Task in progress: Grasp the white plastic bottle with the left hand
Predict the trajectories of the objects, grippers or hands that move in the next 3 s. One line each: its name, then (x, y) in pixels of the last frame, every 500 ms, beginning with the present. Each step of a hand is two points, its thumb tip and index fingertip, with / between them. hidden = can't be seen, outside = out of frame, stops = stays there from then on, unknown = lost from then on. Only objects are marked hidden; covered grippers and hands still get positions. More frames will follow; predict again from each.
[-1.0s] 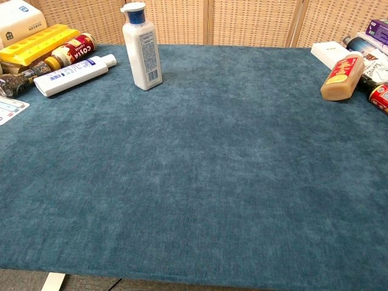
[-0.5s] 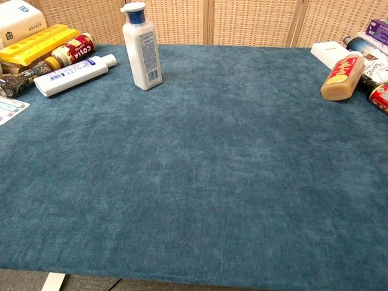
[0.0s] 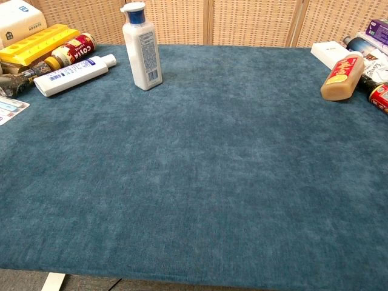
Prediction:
white plastic bottle with blue cap: (142, 48) (142, 48) (142, 48) (142, 48) (139, 35) (126, 8) (120, 1)
left robot hand: outside (85, 59)/(62, 7) (141, 56)/(120, 9) (148, 54)/(130, 18) (146, 36)/(132, 16) (138, 11)/(126, 0) outside

